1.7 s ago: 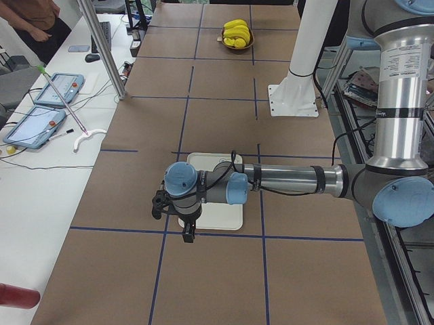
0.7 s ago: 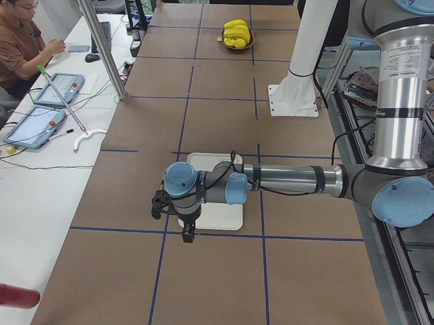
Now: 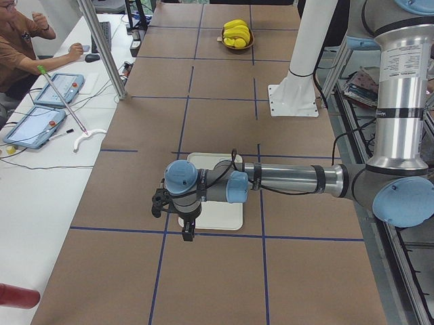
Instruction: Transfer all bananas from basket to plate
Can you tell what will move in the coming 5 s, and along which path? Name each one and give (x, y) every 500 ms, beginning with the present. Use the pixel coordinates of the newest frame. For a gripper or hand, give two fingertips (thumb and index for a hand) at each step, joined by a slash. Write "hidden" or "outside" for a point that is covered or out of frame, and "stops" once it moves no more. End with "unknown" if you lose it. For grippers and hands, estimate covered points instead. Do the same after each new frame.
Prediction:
bright yellow banana: (236, 24) (236, 24) (236, 24) (236, 24) (236, 24) (236, 24) (236, 24) (236, 24) (236, 23) (236, 17) (234, 8)
hand on the left: (37, 16)/(33, 14) (37, 12)/(32, 8) (37, 9)/(31, 3) stops
robot's right gripper: outside outside (233, 0)/outside (238, 8)/(235, 3) (241, 17)/(237, 11) (243, 22)/(239, 17) (243, 24)/(240, 20) (242, 26)/(239, 22) (242, 25)/(239, 23) (243, 21)/(241, 19) (239, 8)/(237, 6)

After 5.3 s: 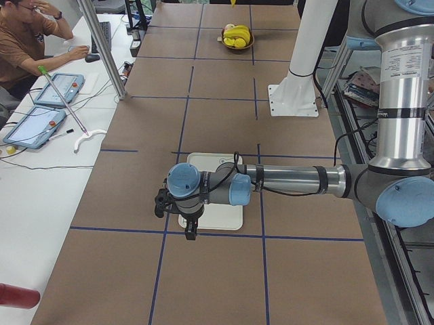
bright yellow banana: (233, 1) (221, 10) (208, 20) (208, 34) (219, 54) (223, 58) (227, 61) (229, 63) (230, 63) (228, 67) (216, 82)
robot's left gripper: (194, 234)/(197, 209) (188, 222)/(193, 199) (176, 190)/(182, 168) (179, 139)/(182, 120) (189, 109)/(191, 91) (202, 79)/(198, 61) (215, 68)/(211, 51) (222, 67)/(219, 52) (222, 64)/(220, 57) (221, 66)/(220, 58) (207, 85)/(205, 78)
robot's right gripper: outside outside (204, 15)/(204, 14) (214, 37)/(214, 36) (224, 55)/(224, 54) (229, 64)/(229, 63) (232, 65)/(231, 64) (232, 65)/(232, 64) (232, 64)/(232, 63) (233, 58)/(233, 57) (230, 46)/(230, 46)

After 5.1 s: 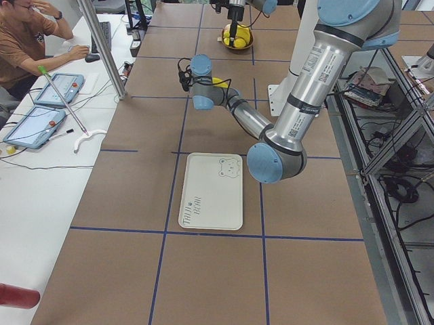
bright yellow banana: (214, 83) (210, 138) (208, 179) (212, 193) (212, 202) (211, 208) stops
robot's left gripper: (205, 89)/(203, 82) (194, 140)/(193, 133) (202, 185)/(200, 178) (205, 198)/(203, 191) (205, 207)/(203, 200) (204, 211)/(202, 194) (202, 187)/(199, 169) (195, 159)/(193, 142) (195, 152)/(192, 135) (196, 145)/(193, 129) (197, 142)/(195, 126)
robot's right gripper: (229, 45)/(229, 45) (226, 41)/(227, 41) (225, 41)/(226, 41) (225, 42)/(226, 41) (224, 42)/(226, 41) (225, 41)/(226, 41) (226, 39)/(228, 37) (231, 34)/(233, 29) (235, 31)/(238, 24) (236, 34)/(239, 26) (238, 37)/(241, 28)

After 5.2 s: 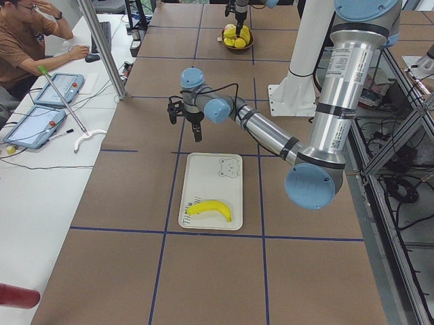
darker yellow banana: (237, 34) (237, 34) (237, 34) (238, 34) (238, 35) (238, 35) (238, 34) (236, 33) (231, 31) (224, 38) (226, 50)
robot's left gripper: (198, 141)/(195, 125) (197, 139)/(194, 123) (197, 138)/(194, 123) (197, 138)/(194, 123) (197, 138)/(194, 122) (197, 138)/(194, 123) (197, 138)/(194, 123) (197, 138)/(194, 122) (197, 137)/(194, 122) (194, 117)/(192, 101) (202, 95)/(201, 78)
robot's right gripper: (238, 38)/(241, 29) (239, 39)/(242, 30) (240, 40)/(242, 31) (240, 40)/(242, 32) (240, 39)/(242, 32) (240, 38)/(242, 34) (240, 38)/(241, 34) (239, 34)/(240, 30) (232, 32)/(234, 29) (223, 38)/(224, 37) (225, 50)/(226, 49)

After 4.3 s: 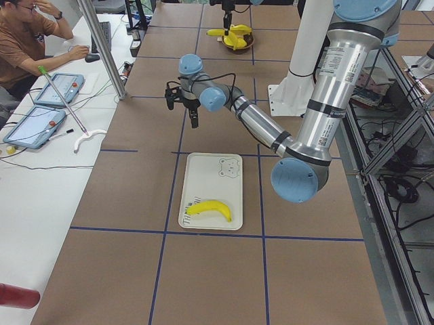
darker yellow banana: (224, 35) (225, 46) (227, 55) (229, 57) (230, 59) (231, 60) (231, 60) (232, 60) (222, 83) (211, 105) (210, 134)
robot's left gripper: (194, 126)/(192, 110) (198, 101)/(197, 84) (213, 82)/(212, 65) (219, 71)/(218, 53) (219, 69)/(217, 51) (222, 67)/(221, 51) (223, 61)/(223, 55) (223, 62)/(223, 56) (212, 74)/(211, 69) (202, 103)/(201, 98) (205, 141)/(204, 136)
robot's right gripper: (225, 36)/(227, 34) (223, 47)/(224, 46) (230, 56)/(229, 55) (231, 59)/(231, 58) (232, 58)/(231, 58) (231, 58)/(230, 58) (231, 58)/(230, 58) (232, 55)/(231, 54) (233, 50)/(232, 50) stops

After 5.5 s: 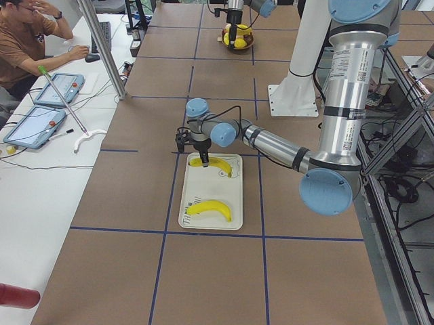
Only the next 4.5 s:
darker yellow banana: (212, 164) (211, 175) (209, 187) (207, 196) stops
hand on the left: (37, 10)/(29, 4) (37, 10)/(29, 4) (37, 10)/(29, 4) (37, 10)/(29, 4) (37, 10)/(29, 4) (37, 10)/(29, 4) (37, 10)/(29, 4) (37, 10)/(30, 4) (39, 9)/(35, 3) (41, 8)/(40, 2)
robot's left gripper: (205, 167)/(204, 162) (202, 187)/(201, 182) (203, 193)/(202, 185) (199, 182)/(197, 167) (192, 153)/(190, 137) (195, 128)/(191, 112) (201, 118)/(196, 103) (202, 117)/(198, 101) stops
robot's right gripper: (230, 49)/(229, 48) (230, 49)/(229, 48) (229, 49)/(228, 48) (228, 49)/(227, 47) (227, 41)/(228, 37) (233, 36)/(234, 30) (237, 31)/(237, 22) (243, 32)/(241, 21) (246, 37)/(244, 25) (246, 38)/(243, 26)

